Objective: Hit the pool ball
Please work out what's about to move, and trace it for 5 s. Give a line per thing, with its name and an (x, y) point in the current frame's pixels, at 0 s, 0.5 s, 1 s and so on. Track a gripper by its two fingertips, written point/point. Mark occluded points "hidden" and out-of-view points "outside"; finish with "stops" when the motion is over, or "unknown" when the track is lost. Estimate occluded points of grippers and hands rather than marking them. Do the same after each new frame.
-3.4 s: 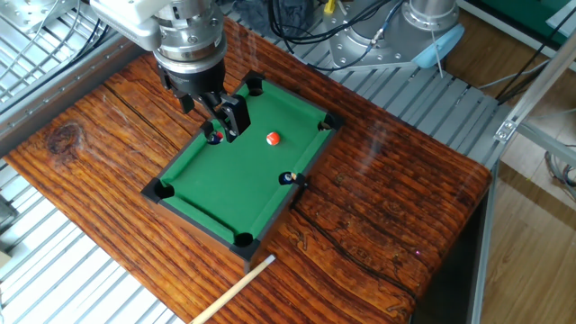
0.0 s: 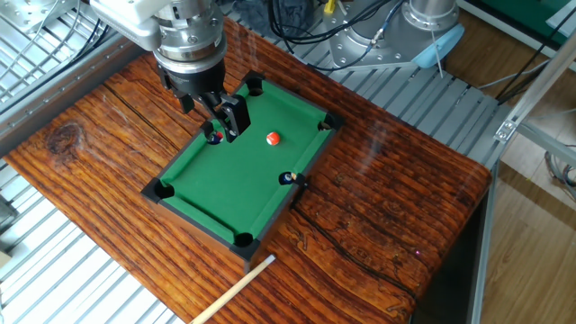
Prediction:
gripper: (232, 133)/(192, 107) (232, 133)/(192, 107) (232, 133)/(192, 107) (224, 130)/(223, 130) (234, 137)/(233, 137) (231, 148)/(230, 147) (229, 147)/(229, 146) (230, 146)/(230, 146) (232, 149)/(232, 148) (234, 151)/(233, 151) (229, 149)/(229, 148)

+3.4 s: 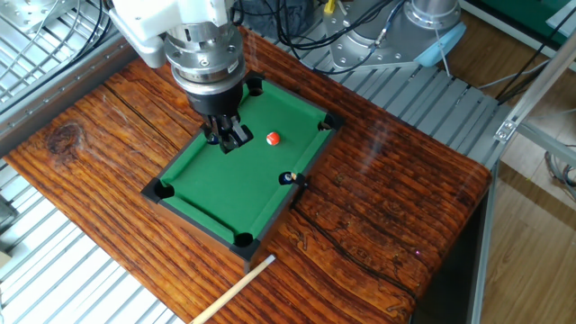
gripper: (229, 146)/(229, 146) (232, 148)/(231, 147) (232, 149)/(232, 149) (232, 150)/(231, 150) (227, 154)/(226, 153) (233, 157)/(232, 157) (234, 178)/(234, 178) (218, 207)/(217, 206) (198, 238)/(197, 237) (194, 253)/(194, 252) (200, 249)/(199, 249)

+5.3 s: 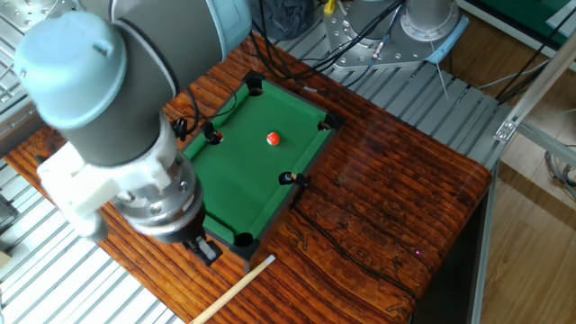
gripper: (203, 248)/(203, 248) (199, 275)/(198, 274) (182, 312)/(178, 305) outside outside outside outside outside outside outside outside

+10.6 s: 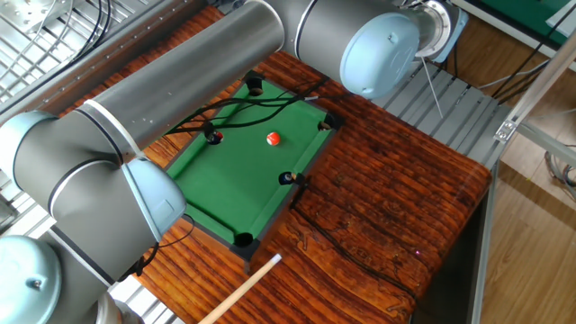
wooden cue stick: (211, 318) (211, 318) (202, 320) (196, 321) (198, 316) (204, 307) (210, 303) (213, 300) (213, 297) (209, 293) (198, 290)

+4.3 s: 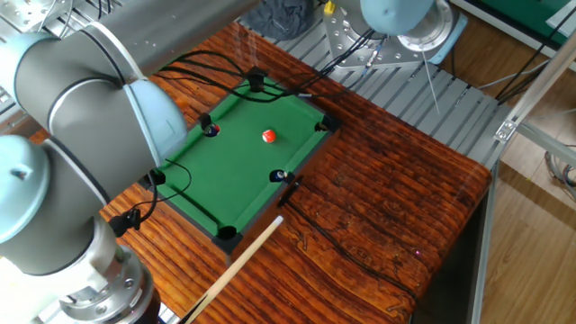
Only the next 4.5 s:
wooden cue stick: (212, 293) (205, 292) (187, 287) (175, 280) (170, 274) (169, 268) (169, 265) (169, 261) (169, 256) (171, 253)
gripper: outside outside outside outside outside (132, 321)/(131, 320) (134, 317)/(133, 317) (133, 315)/(133, 314) (135, 307)/(135, 306) (137, 304)/(136, 304)

